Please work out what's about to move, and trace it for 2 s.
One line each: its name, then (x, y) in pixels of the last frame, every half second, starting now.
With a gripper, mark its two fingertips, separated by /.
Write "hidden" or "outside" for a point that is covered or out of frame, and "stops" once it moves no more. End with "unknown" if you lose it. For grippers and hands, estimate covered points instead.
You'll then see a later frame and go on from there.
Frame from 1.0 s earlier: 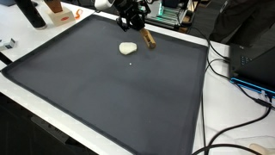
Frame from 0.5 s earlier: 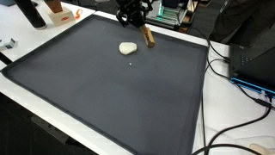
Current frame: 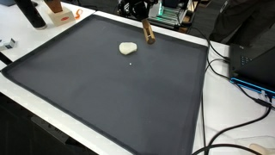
wooden rolling pin: (148, 31) (145, 22) (143, 17) (141, 12) (140, 10)
gripper: (138, 21)/(148, 17) (138, 8)/(148, 5) outside outside outside

